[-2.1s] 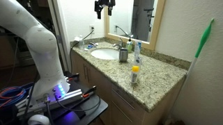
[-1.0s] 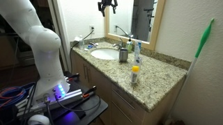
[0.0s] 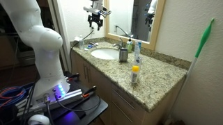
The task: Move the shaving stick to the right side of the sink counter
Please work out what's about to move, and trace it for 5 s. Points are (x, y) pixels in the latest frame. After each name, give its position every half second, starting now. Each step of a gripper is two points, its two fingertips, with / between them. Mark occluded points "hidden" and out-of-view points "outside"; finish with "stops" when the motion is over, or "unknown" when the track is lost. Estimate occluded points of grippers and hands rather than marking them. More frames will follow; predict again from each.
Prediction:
gripper: (98, 30)/(91, 27) (95, 38)/(89, 34) (95, 39)/(90, 36) (93, 45)/(89, 42) (93, 45)/(89, 42) (94, 48)/(90, 45) (95, 47)/(91, 45) (95, 47)/(91, 45) (94, 48)/(90, 46) (96, 47)/(92, 45) (96, 47)/(91, 45)

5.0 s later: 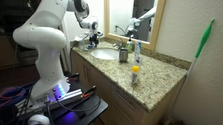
shaving razor: (92, 47) (92, 47) (92, 47) (92, 47) (92, 47) (93, 48) (92, 45) (89, 39) stops
gripper: (96, 47)/(91, 45) (93, 43)/(88, 41) (93, 45)/(88, 43) (94, 48)/(89, 46) (94, 49)/(91, 48) (94, 49)/(93, 48) (92, 47)/(92, 46) (87, 39)/(86, 38) (87, 38)/(86, 38) (87, 37)/(87, 37) (86, 38)/(86, 38)

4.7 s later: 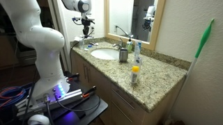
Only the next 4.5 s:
shaving razor: (88, 37) (88, 38) (90, 39) (95, 42) (109, 48) (112, 52) (114, 55) (115, 59) (114, 61) (114, 62)
gripper: (86, 38)/(87, 37) (86, 38)/(87, 38) (89, 44)/(90, 44) (92, 41)/(93, 41) (107, 48)/(108, 47) (109, 51)/(111, 51) (113, 56)/(115, 55) (113, 57)/(114, 57) (112, 61)/(114, 60) (111, 61)/(115, 60)

